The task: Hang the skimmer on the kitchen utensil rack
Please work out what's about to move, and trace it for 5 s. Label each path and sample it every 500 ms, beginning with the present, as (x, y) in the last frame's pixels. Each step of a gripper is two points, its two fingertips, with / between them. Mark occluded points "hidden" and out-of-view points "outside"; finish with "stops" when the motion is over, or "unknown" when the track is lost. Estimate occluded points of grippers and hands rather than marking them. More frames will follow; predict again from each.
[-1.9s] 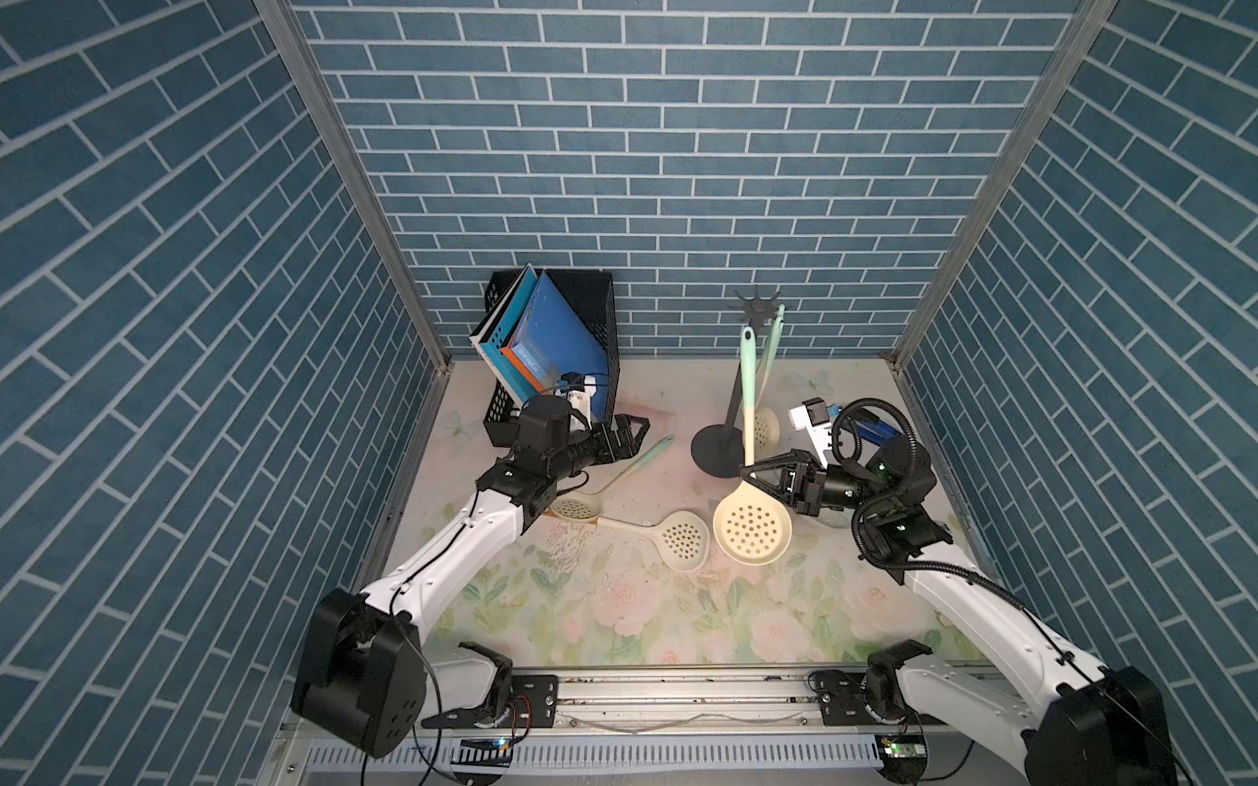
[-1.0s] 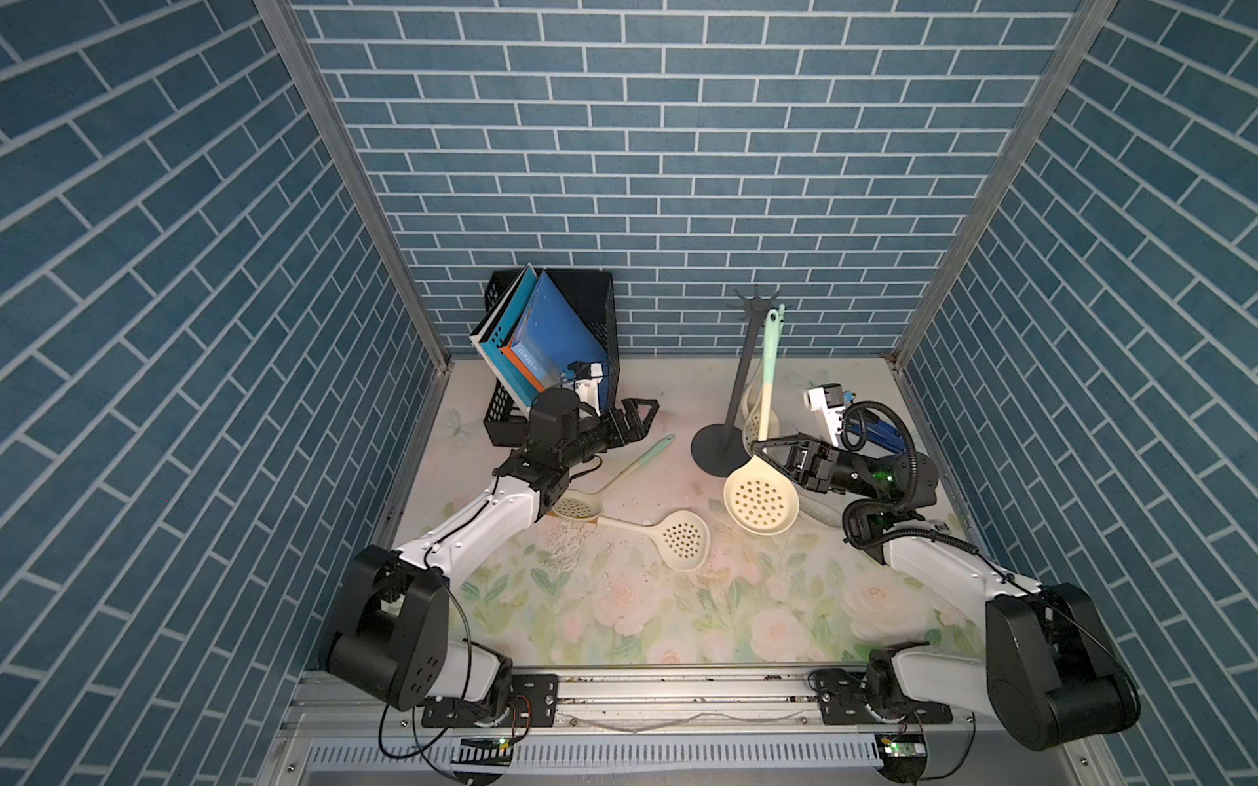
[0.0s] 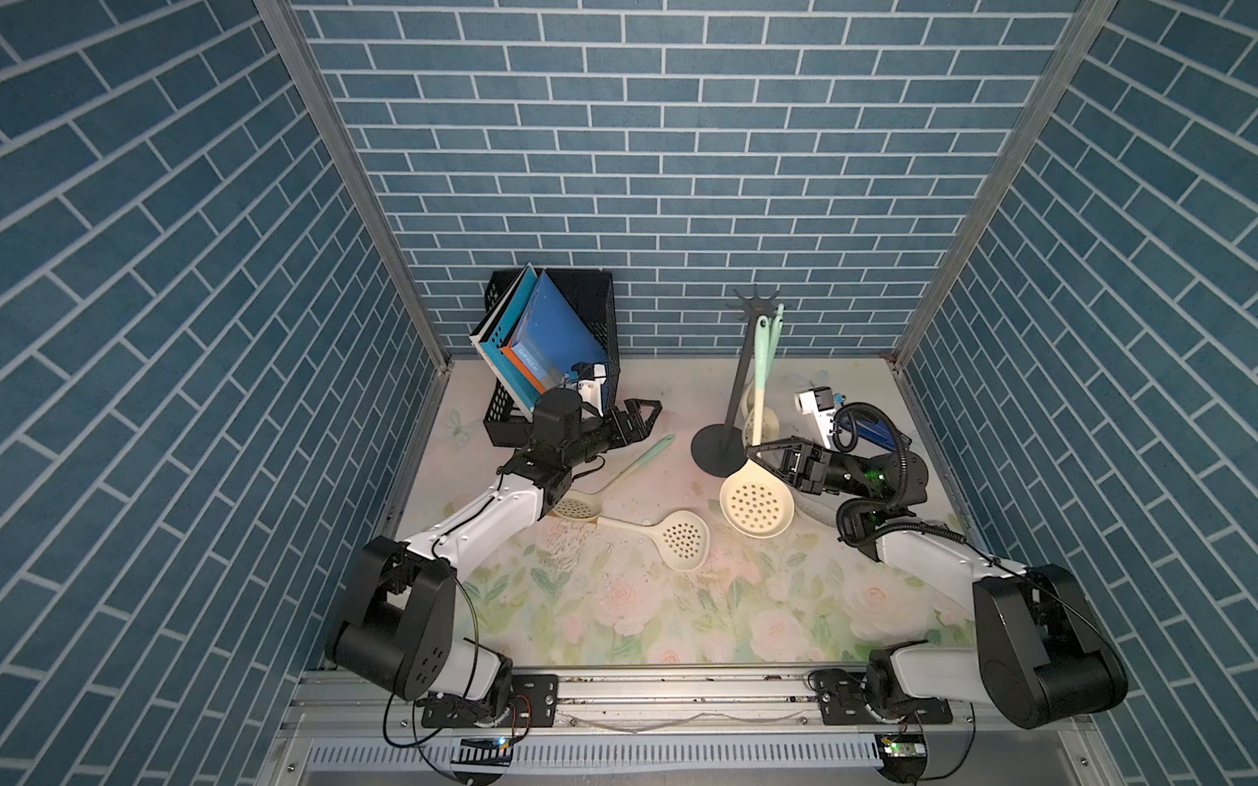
cream skimmer with mint handle: (757, 450) (752, 451) (744, 445) (739, 439) (742, 427) (748, 416) stops
left gripper: (662, 403)/(649, 432) (664, 403)/(650, 433) (672, 407)/(657, 436) (679, 410)/(663, 439) (680, 412)/(664, 440) (682, 412)/(665, 440) (685, 409)/(667, 438) (700, 384)/(682, 412) (710, 381)/(689, 410) (725, 374)/(700, 400) (741, 368)/(712, 390)
right gripper: (747, 446)/(749, 456) (743, 447)/(745, 455) (735, 443)/(737, 452) (730, 438)/(732, 448) (730, 449)/(741, 465) (738, 474)/(753, 495) (750, 497)/(760, 517) (766, 492)/(780, 513) (791, 469)/(806, 501) stops

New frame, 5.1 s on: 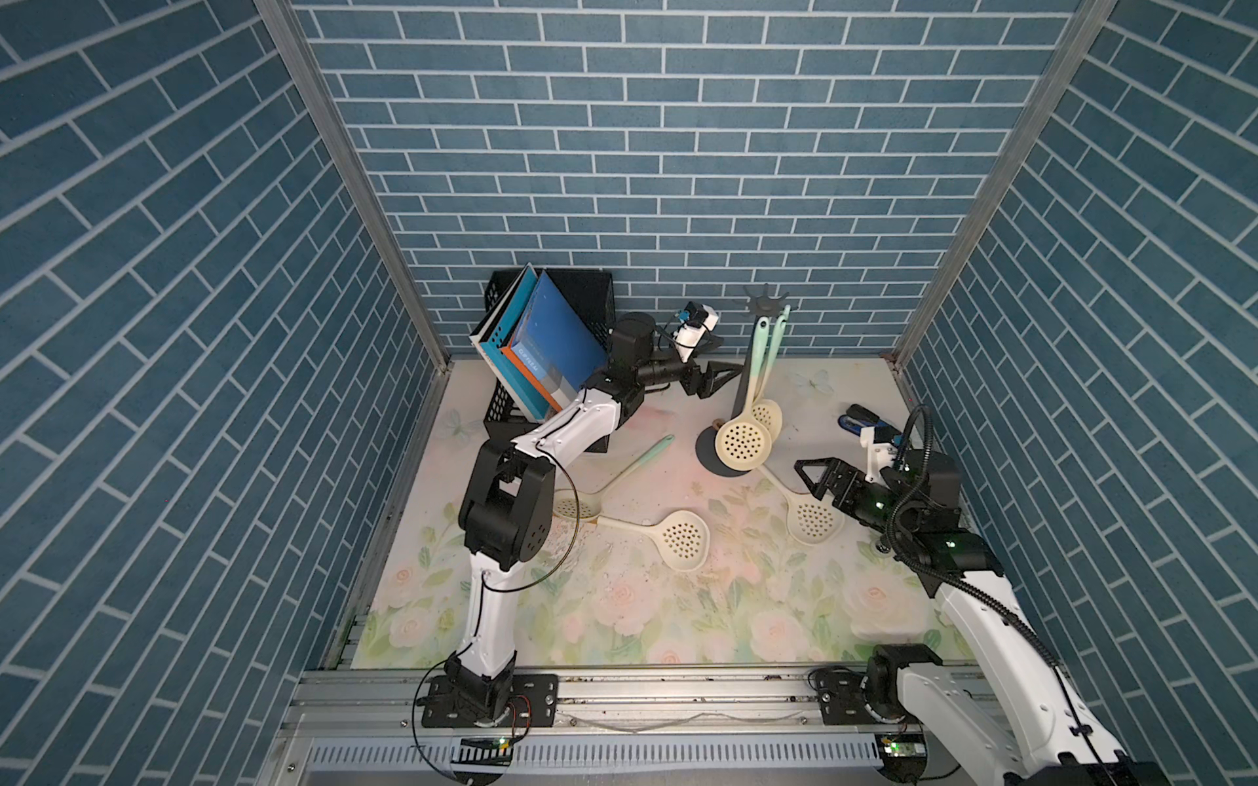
cream utensil with mint handle: (769, 387) (769, 387) (769, 387) (769, 387) (766, 382) (763, 375) stops
left gripper: (743, 367)/(714, 389) (750, 367)/(725, 384) (752, 365)/(731, 380) (753, 362)/(733, 379) (750, 359)/(733, 377) (747, 357)/(734, 376) (744, 358)/(736, 378) (742, 367)/(742, 384) (733, 377)/(740, 390) (719, 389)/(728, 399) (680, 396)/(691, 404)
right gripper: (796, 462)/(812, 493) (796, 459)/(812, 490) (796, 458)/(812, 489) (796, 458)/(813, 489) (798, 458)/(815, 489) (803, 460)/(818, 490) (808, 461)/(822, 490) (810, 458)/(822, 485) (797, 461)/(811, 482) (783, 460)/(798, 478) (774, 463)/(788, 480)

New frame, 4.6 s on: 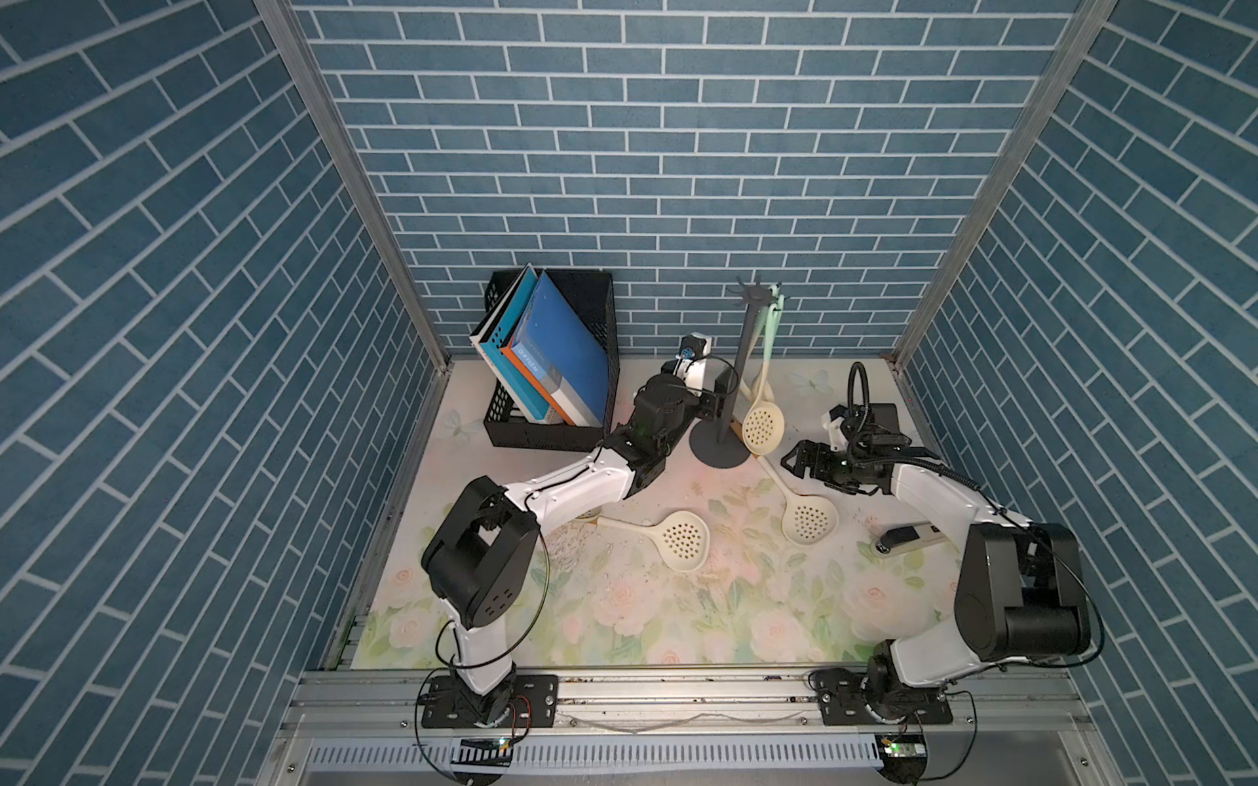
cream skimmer with wooden handle: (788, 491) (788, 491) (788, 491) (788, 491) (789, 489) (791, 492) (799, 494) (812, 475) (809, 441) (790, 431) (766, 438)
left gripper: (715, 391)/(725, 401) (671, 397)/(682, 404) (626, 404)/(640, 408) (601, 419)/(617, 422) (601, 419)/(617, 422) (605, 416)/(620, 424) (615, 411)/(625, 432) (627, 413)/(632, 444) stops
right gripper: (780, 460)/(796, 477) (772, 464)/(786, 481) (764, 469)/(776, 485) (771, 474)/(780, 485) (778, 474)/(785, 485) (786, 476)/(792, 487) (798, 476)/(804, 485) (810, 452)/(815, 463) (806, 418)/(810, 429) (784, 408)/(788, 417) (759, 412)/(762, 422)

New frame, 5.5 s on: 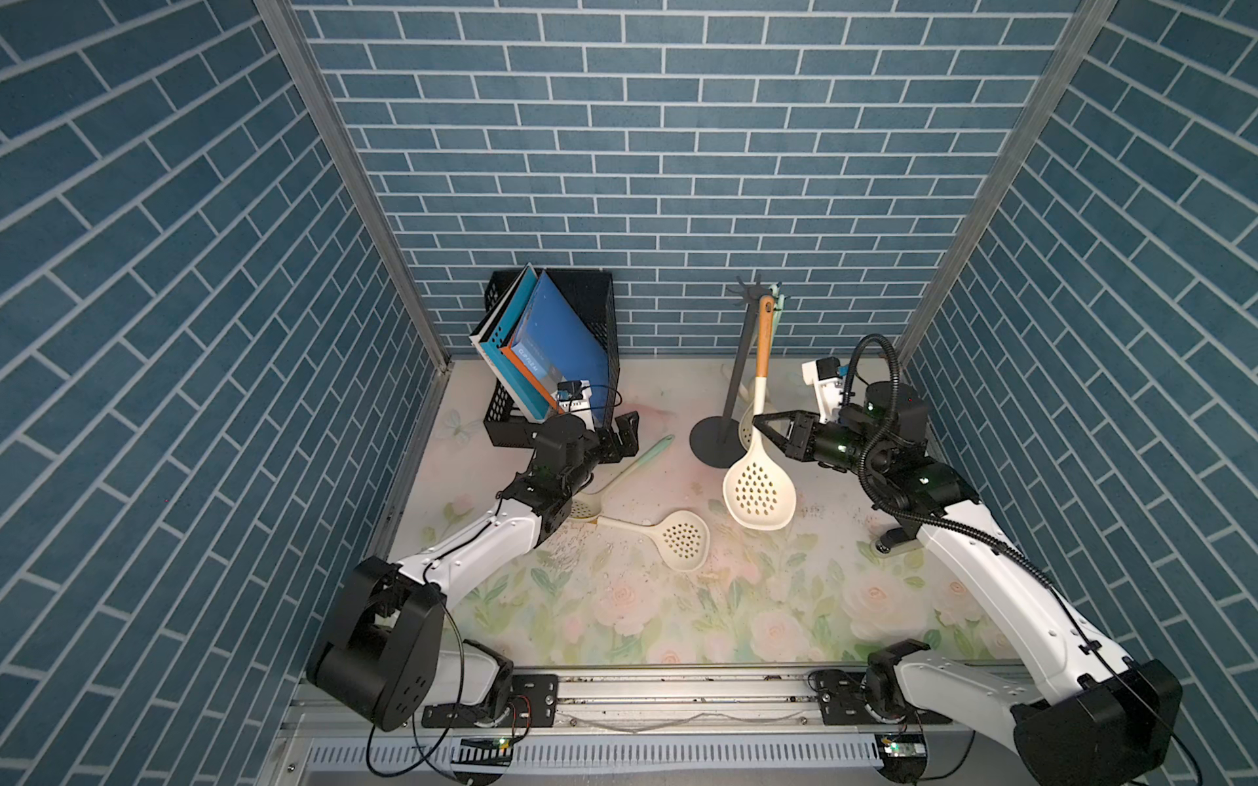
cream skimmer with wooden handle: (759, 440) (756, 440) (755, 440) (752, 444) (752, 444) (753, 443) (748, 441) (743, 443) (740, 443) (727, 438) (717, 429)
right gripper: (753, 415)/(757, 424) (749, 415)/(753, 424) (747, 415)/(751, 424) (747, 417)/(751, 427) (749, 418)/(752, 428) (749, 416)/(753, 425) (744, 415)/(748, 423) (739, 417)/(743, 426) (736, 416)/(740, 426) (728, 413)/(732, 423) (720, 406)/(724, 416)

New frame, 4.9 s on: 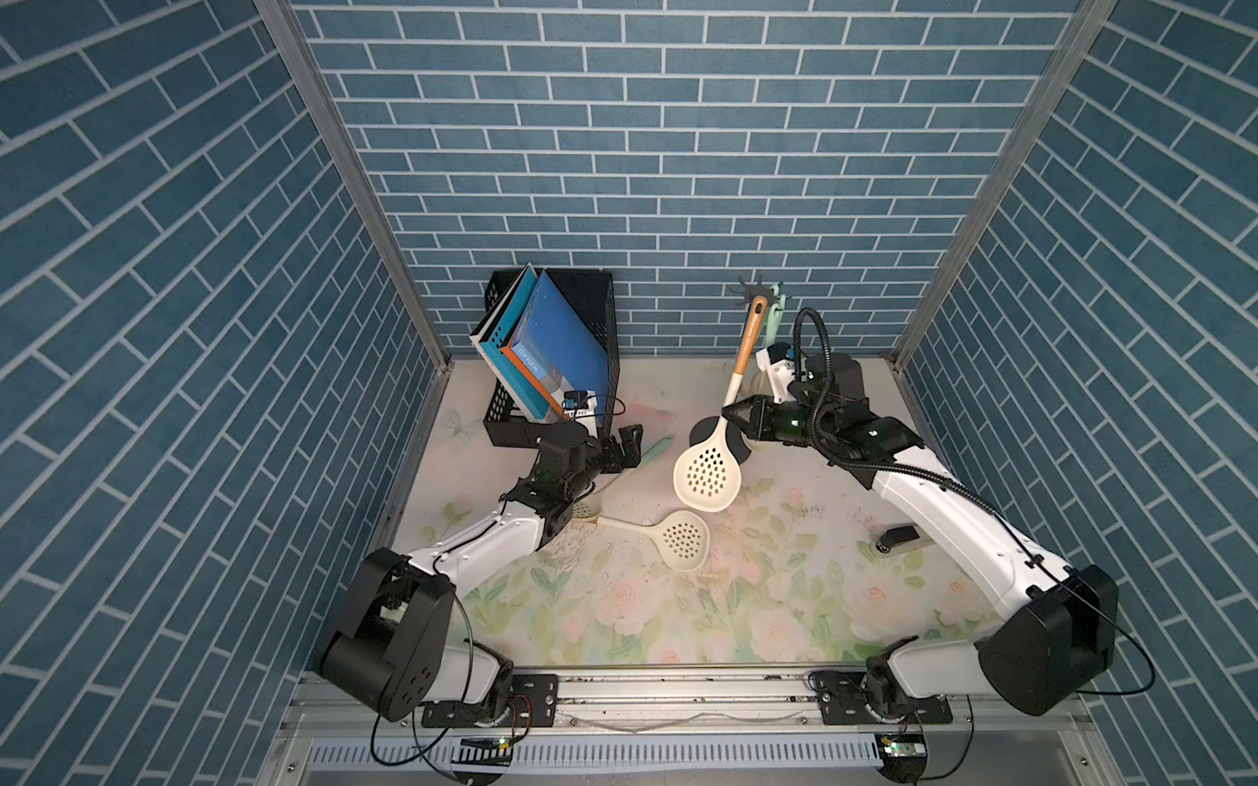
cream skimmer with wooden handle: (719, 430) (710, 422) (712, 419) (714, 417) (741, 395) (734, 403) stops
left gripper: (643, 424)/(639, 458) (643, 424)/(639, 458) (643, 424)/(639, 458) (643, 424)/(639, 458) (643, 422)/(639, 456) (666, 403)/(659, 434) (694, 373)/(680, 400) (710, 360)/(691, 384) (721, 360)/(699, 381) (730, 360)/(707, 379) (736, 360)/(714, 379)
right gripper: (721, 407)/(725, 417) (714, 403)/(717, 413) (715, 401)/(719, 411) (715, 401)/(719, 411) (717, 413)/(735, 434) (750, 428)/(771, 454) (770, 441)/(792, 470) stops

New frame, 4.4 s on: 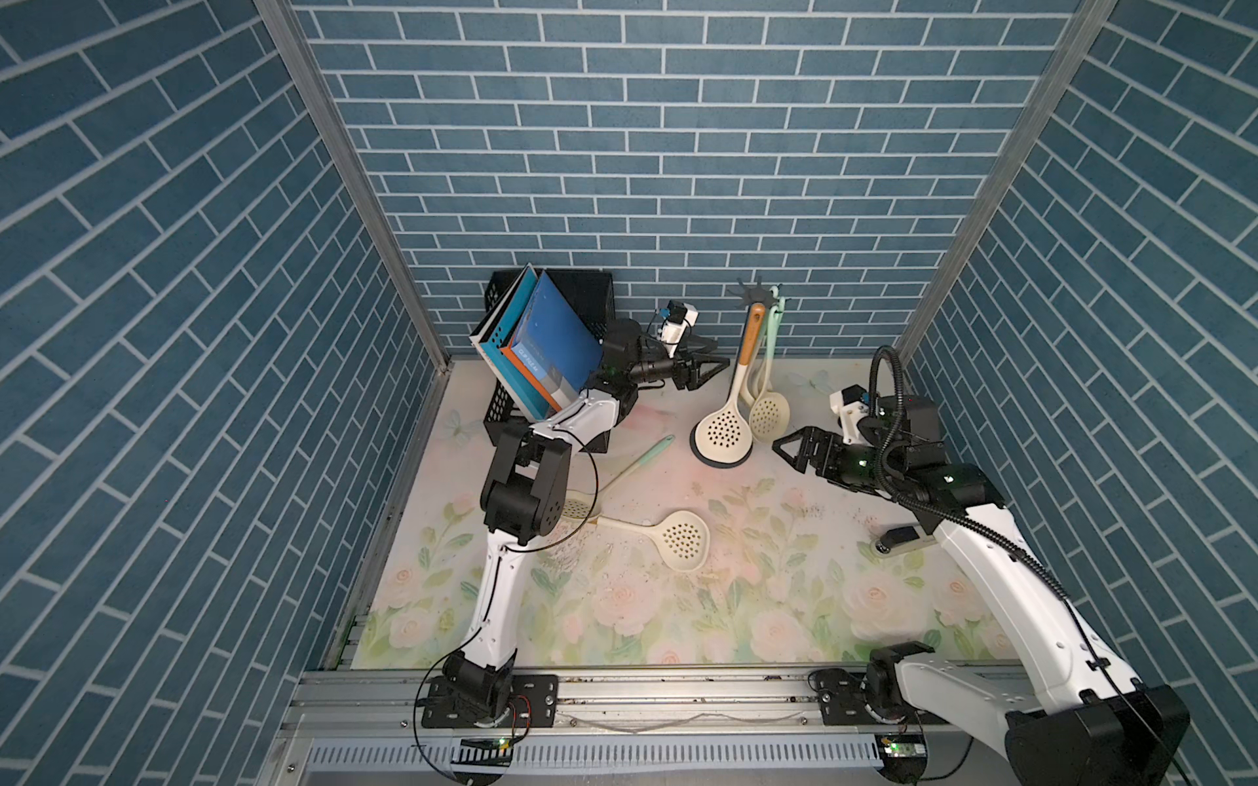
cream skimmer with mint handle: (769, 385) (769, 385) (769, 385) (770, 385) (767, 380) (762, 368) (759, 360) stops
cream skimmer with wooden handle: (731, 405) (731, 405) (731, 405) (733, 403) (733, 401) (736, 395) (757, 389) (773, 393) stops
left gripper: (729, 360)/(706, 379) (735, 360)/(713, 379) (741, 360)/(720, 379) (744, 360)/(726, 379) (743, 363)/(729, 381) (738, 365)/(732, 384) (745, 364)/(747, 385) (753, 371)/(759, 389) (753, 377)/(765, 389) (699, 399)/(715, 397) (632, 441)/(651, 443)
right gripper: (773, 440)/(796, 468) (772, 440)/(795, 468) (771, 440)/(794, 468) (771, 440)/(794, 468) (771, 445)/(794, 471) (774, 455)/(796, 481) (778, 472)/(800, 497) (780, 477)/(802, 503) (780, 472)/(804, 505) (741, 490)/(771, 521) (722, 485)/(753, 514)

